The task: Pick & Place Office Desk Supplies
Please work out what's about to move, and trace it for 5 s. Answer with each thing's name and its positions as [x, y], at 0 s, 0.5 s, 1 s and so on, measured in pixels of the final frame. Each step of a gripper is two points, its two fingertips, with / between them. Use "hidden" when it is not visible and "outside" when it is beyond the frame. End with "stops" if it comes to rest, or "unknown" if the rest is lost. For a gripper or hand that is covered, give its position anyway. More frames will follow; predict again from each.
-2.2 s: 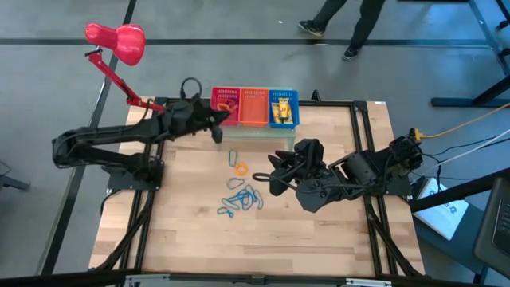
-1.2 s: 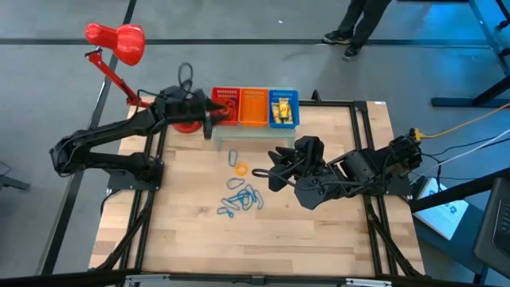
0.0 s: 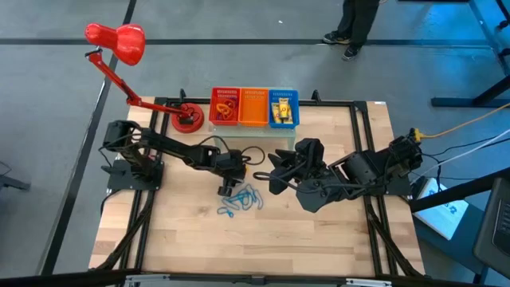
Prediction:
orange ring: [241, 169] [241, 169] [242, 170] [250, 158] [244, 120] [232, 100] stops
robot's left gripper: [244, 175]/[242, 181] [244, 172]/[243, 178] [244, 175]/[243, 178] [256, 174]/[256, 175] [241, 120]/[241, 120] [232, 101]/[232, 102] [225, 93]/[229, 98] [216, 105]/[218, 112] [190, 136]/[191, 142] [220, 165]/[219, 172] [230, 172]/[228, 181]

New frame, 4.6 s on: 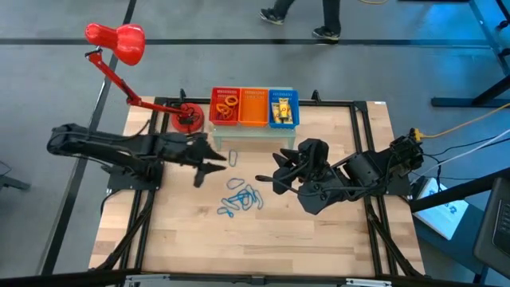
wide gray-blue rubber band: [235, 183] [235, 183] [235, 183] [235, 183] [235, 183] [239, 175] [244, 165] [249, 155] [250, 114] [251, 99] [253, 102]
robot's left gripper: [226, 160]/[226, 167] [230, 175]/[228, 184] [233, 175]/[232, 183] [235, 176]/[234, 182] [234, 179]/[234, 179] [234, 181]/[234, 181] [230, 179]/[230, 179] [247, 148]/[247, 148] [242, 98]/[242, 98] [254, 97]/[254, 97] [253, 98]/[253, 98]

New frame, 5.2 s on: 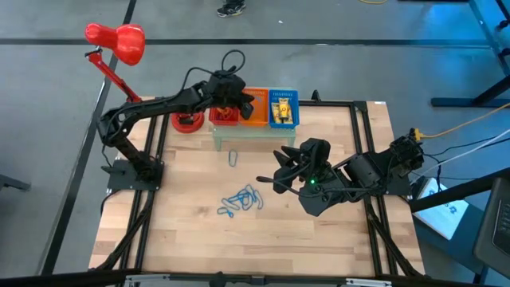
robot's left gripper: [253, 97]/[254, 98] [250, 90]/[254, 94] [231, 131]/[230, 138] [215, 159]/[214, 166] [224, 156]/[224, 163] [234, 162]/[233, 167] [234, 162]/[234, 167] [235, 162]/[234, 167] [233, 164]/[233, 169] [235, 165]/[235, 170] [234, 172]/[234, 173]

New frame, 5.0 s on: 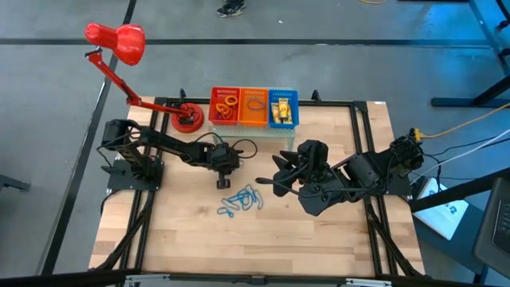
narrow gray-blue rubber band: hidden hidden [229, 187] [229, 187] hidden hidden hidden hidden [237, 160] [248, 104] [255, 98]
robot's left gripper: [234, 172]/[234, 173] [235, 179]/[235, 179] [231, 172]/[231, 172] [225, 190]/[223, 197] [233, 195]/[231, 201] [231, 196]/[229, 201] [228, 198]/[228, 198] [227, 188]/[227, 188] [242, 166]/[242, 166] [242, 98]/[242, 98] [255, 96]/[255, 96]
robot's right gripper: [274, 157]/[280, 152] [273, 158]/[280, 154] [273, 158]/[280, 154] [271, 161]/[278, 157] [270, 167]/[276, 163] [270, 170]/[276, 165] [270, 170]/[276, 166] [270, 170]/[276, 166] [270, 166]/[277, 162] [270, 161]/[277, 157] [269, 161]/[276, 157]

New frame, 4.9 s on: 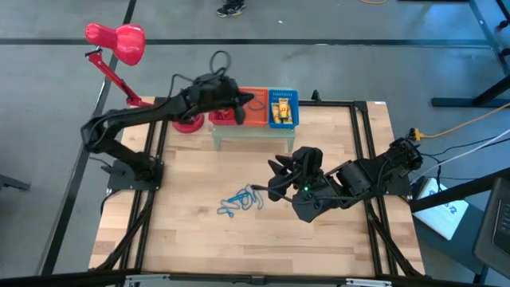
narrow gray-blue rubber band: [254, 96] [256, 104] [257, 110] stops
robot's left gripper: [253, 95]/[253, 95] [258, 101]/[258, 101] [259, 102]/[259, 103] [255, 96]/[258, 104] [234, 137]/[232, 146] [213, 182]/[210, 191] [226, 188]/[224, 197] [234, 197]/[233, 204] [234, 200]/[233, 204] [232, 199]/[232, 202] [234, 194]/[234, 194]
robot's right gripper: [269, 161]/[276, 157] [269, 161]/[276, 157] [269, 161]/[276, 157] [269, 162]/[276, 157] [270, 162]/[276, 157] [294, 160]/[300, 154] [311, 159]/[316, 153] stops

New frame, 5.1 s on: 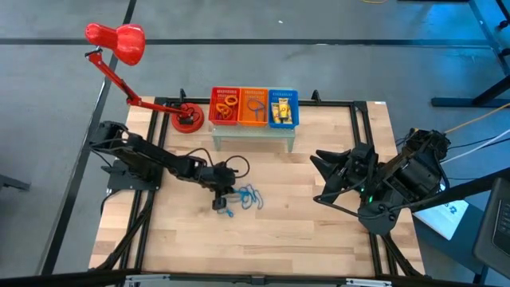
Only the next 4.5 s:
twisted bright blue rubber band: [238, 192] [237, 178] [246, 129] [248, 101] [251, 108] stops
robot's left gripper: [235, 192]/[235, 193] [234, 180]/[234, 180] [244, 130]/[244, 130] [247, 102]/[247, 103] [246, 94]/[248, 98] [247, 106]/[249, 115] [234, 157]/[232, 165] [236, 178]/[234, 187] [246, 183]/[245, 190] [249, 181]/[248, 188]

